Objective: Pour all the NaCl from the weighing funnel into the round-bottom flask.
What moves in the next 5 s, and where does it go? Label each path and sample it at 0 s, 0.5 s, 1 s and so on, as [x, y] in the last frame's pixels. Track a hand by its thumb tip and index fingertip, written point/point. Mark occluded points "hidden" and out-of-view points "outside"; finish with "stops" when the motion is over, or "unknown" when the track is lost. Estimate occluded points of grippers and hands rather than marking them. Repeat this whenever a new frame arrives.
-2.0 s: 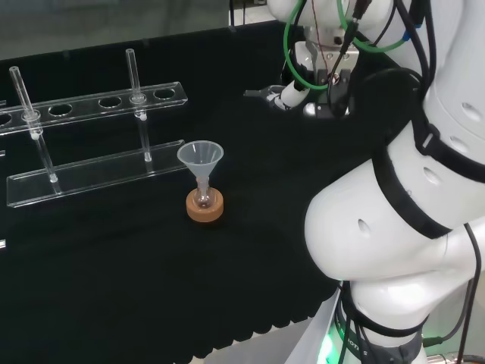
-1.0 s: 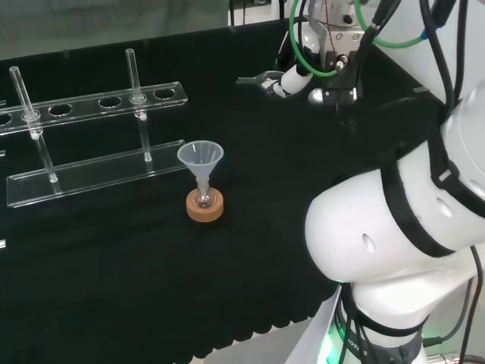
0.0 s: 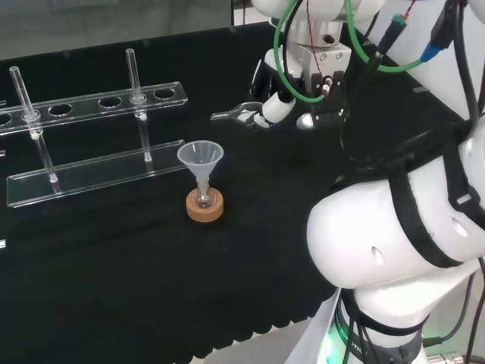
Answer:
clear glass weighing funnel: [240, 113] [240, 127] [237, 126] [234, 124] [231, 124] [229, 124] [227, 125] [223, 126] [221, 125] [219, 125] [217, 123]
white NaCl powder: [246, 116] [244, 131] [241, 129] [238, 126] [235, 126] [233, 126] [231, 127] [229, 127] [226, 126] [223, 125] [221, 124]
robot hand: [255, 124]/[252, 102] [254, 136]/[253, 113] [250, 133]/[247, 111] [247, 130]/[242, 108] [244, 128]/[237, 107] [242, 127]/[234, 107] [241, 127]/[231, 108] [239, 126]/[227, 107] [237, 124]/[223, 106] [235, 121]/[220, 104] [234, 119]/[217, 103]

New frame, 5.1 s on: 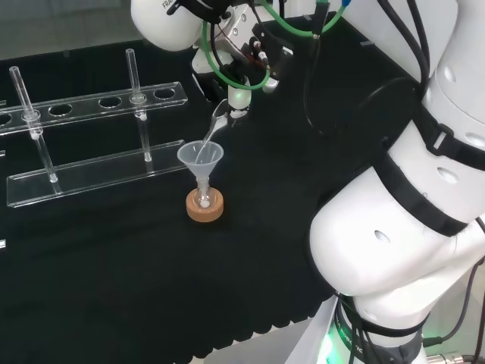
clear glass weighing funnel: [217, 123] [220, 124] [215, 121] [212, 119] [209, 118] [208, 118] [208, 117] [208, 116] [206, 119] [203, 115] [205, 108]
white NaCl powder: [221, 124] [222, 127] [205, 203] stops
robot hand: [233, 118]/[216, 102] [236, 119]/[217, 104] [233, 115]/[212, 102] [230, 114]/[208, 100] [226, 112]/[204, 98] [225, 112]/[201, 99] [224, 112]/[200, 100] [224, 111]/[201, 99] [222, 115]/[199, 103] [220, 112]/[197, 100] [222, 108]/[200, 93]

